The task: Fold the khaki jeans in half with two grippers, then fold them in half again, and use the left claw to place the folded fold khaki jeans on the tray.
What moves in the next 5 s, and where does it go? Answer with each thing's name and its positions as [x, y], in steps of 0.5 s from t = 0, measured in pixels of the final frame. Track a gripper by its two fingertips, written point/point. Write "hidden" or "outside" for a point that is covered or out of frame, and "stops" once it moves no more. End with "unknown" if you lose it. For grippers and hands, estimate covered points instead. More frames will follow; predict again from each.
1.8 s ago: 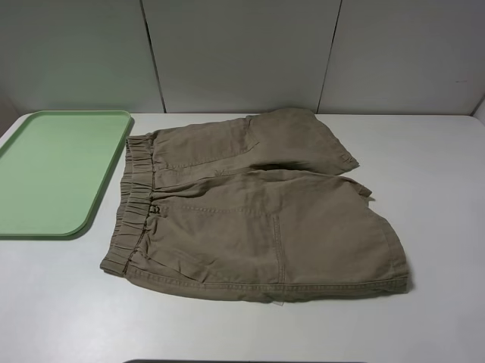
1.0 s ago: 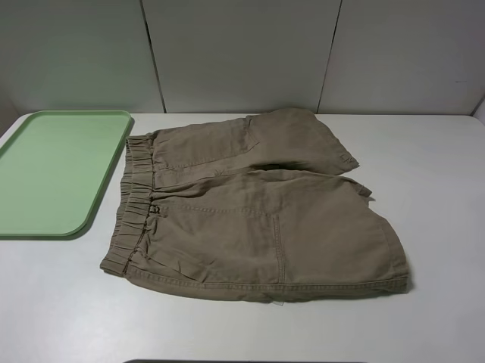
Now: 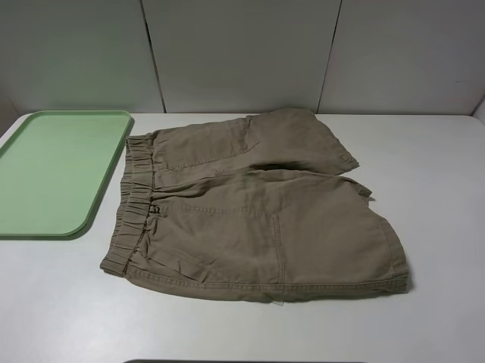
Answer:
left gripper: outside outside outside outside [0, 189]/[2, 286] [19, 184]/[30, 284] [57, 194]/[61, 285] [95, 204]/[92, 286] [105, 212]/[79, 292] [108, 226]/[67, 299] [111, 232]/[67, 301]
right gripper: outside outside outside outside [483, 170]/[455, 264] [456, 182]/[440, 280] [435, 197]/[423, 294] [413, 213]/[407, 309] [384, 224]/[397, 318] [365, 225]/[392, 316] [362, 222]/[390, 312]

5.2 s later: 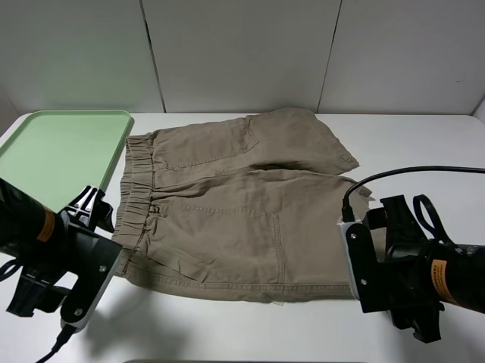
khaki shorts: [253, 211] [253, 211] [253, 211] [253, 211] [253, 211] [252, 210] [251, 210] [246, 207] [243, 206] [246, 195] [238, 177]
left gripper: [113, 231]/[68, 301] [124, 237]/[86, 303] [129, 238]/[92, 303] [131, 233]/[102, 295] [130, 239]/[109, 284] [127, 248]/[115, 273] [124, 256]/[121, 263] [125, 255]/[121, 263] [118, 239]/[116, 247] [111, 213]/[111, 221] [105, 205]/[106, 213]
right gripper: [364, 222]/[390, 312] [364, 220]/[391, 312] [350, 235]/[379, 312] [355, 227]/[366, 298] [359, 231]/[365, 283] [363, 239]/[366, 268] [365, 244]/[366, 254] [363, 231]/[362, 240] [372, 211]/[372, 219] [392, 178]/[394, 186] [361, 121]/[363, 128]

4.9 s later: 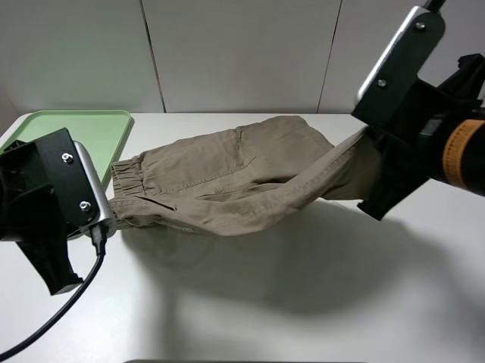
khaki shorts: [241, 181] [225, 157] [224, 173] [226, 189] stops
left gripper: [111, 213]/[113, 221] [69, 163]/[71, 171] [53, 146]/[61, 153] [48, 138]/[63, 145] [37, 91]/[53, 96] outside outside outside outside outside outside
right gripper: [365, 127]/[368, 135] [336, 87]/[338, 95] [323, 94]/[323, 112] [324, 98]/[324, 126] [352, 55]/[355, 85] outside outside outside outside outside outside

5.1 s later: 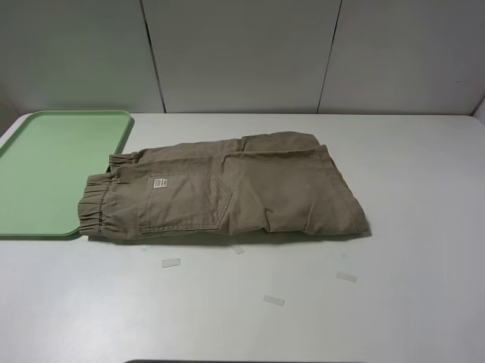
right gripper: outside outside [448, 95]/[402, 89] [408, 108]/[367, 108] [393, 120]/[345, 131] [368, 145]/[327, 148] [358, 165]/[323, 168] [348, 167]/[315, 168] [339, 169]/[304, 174] [308, 178]/[294, 180] [318, 186]/[312, 188]

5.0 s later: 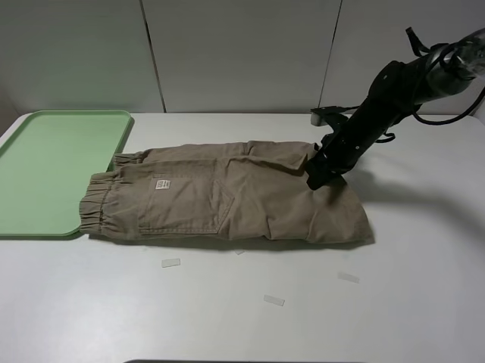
khaki shorts: [227, 194] [326, 194] [350, 191] [328, 193] [305, 195] [284, 196] [270, 196] [264, 191] stops
right gripper: [318, 186]/[312, 188] [407, 178]/[401, 180] [421, 160]/[416, 161] [369, 158]/[364, 159] [317, 155]/[311, 157] [273, 153]/[263, 155] [260, 152]/[234, 156] [274, 151]/[223, 156] [317, 136]/[269, 150] [379, 127]/[327, 141] outside

